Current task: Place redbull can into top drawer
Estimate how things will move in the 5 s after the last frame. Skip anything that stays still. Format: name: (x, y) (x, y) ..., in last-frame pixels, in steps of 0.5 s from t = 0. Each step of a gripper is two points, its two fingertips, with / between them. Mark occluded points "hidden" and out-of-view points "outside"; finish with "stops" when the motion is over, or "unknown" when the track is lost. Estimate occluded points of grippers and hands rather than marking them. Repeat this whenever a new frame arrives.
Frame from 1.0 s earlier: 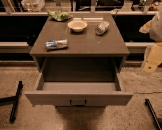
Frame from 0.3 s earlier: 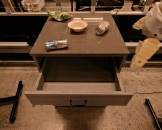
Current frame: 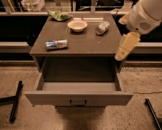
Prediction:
robot gripper: (117, 59)/(119, 22) (103, 52)/(104, 19) (93, 51)/(95, 20) (89, 49)/(90, 20) (81, 47)/(80, 20) (74, 48)/(72, 23) (68, 52)/(67, 28) (64, 55)/(64, 32) (63, 55)/(62, 34) (61, 51)/(60, 39) (60, 49)/(58, 41)

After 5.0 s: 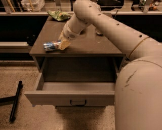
blue and silver Red Bull can: (55, 45) (57, 45) (63, 50) (63, 53) (61, 62) (63, 72) (66, 75) (71, 76) (76, 74) (79, 74) (81, 79)
robot gripper: (60, 49)/(58, 41) (63, 49)/(62, 40) (69, 54)/(67, 45) (68, 58)/(67, 48) (66, 68)/(66, 59) (67, 77)/(69, 68) (69, 80)/(71, 72) (73, 80)/(74, 73) (77, 79)/(79, 72) (77, 78)/(81, 70) (73, 82)/(82, 68)

